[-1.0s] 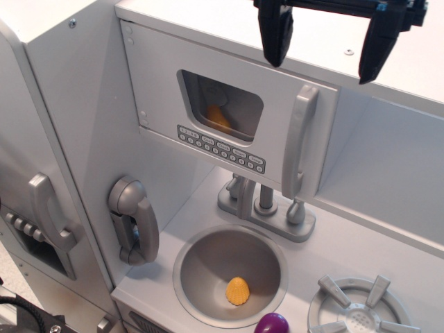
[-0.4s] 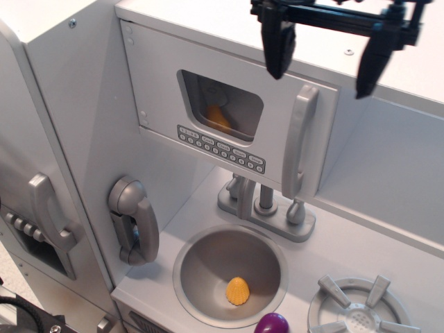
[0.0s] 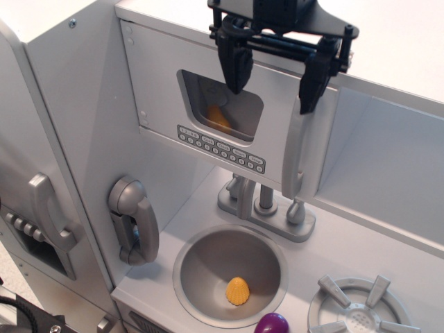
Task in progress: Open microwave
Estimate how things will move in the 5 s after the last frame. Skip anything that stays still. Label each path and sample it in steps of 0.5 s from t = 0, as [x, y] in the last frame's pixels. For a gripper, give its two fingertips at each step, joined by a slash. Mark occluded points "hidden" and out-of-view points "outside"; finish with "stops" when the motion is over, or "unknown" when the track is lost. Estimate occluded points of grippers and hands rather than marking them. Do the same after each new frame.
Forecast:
white microwave door with gray handle: [226, 109] [226, 109] [226, 109] [226, 109] [222, 114] [212, 127] [210, 130] [210, 130] [210, 130] [206, 133] [166, 147]
black robot gripper: [237, 94]/[304, 114] [246, 113]/[311, 135] [264, 126]/[318, 145] [281, 132]/[310, 143] [266, 142]/[292, 152] [222, 154]/[254, 171] [268, 181]/[336, 210] [315, 181]/[396, 213] [348, 159]/[422, 189] [267, 146]/[327, 167] [206, 154]/[257, 178]

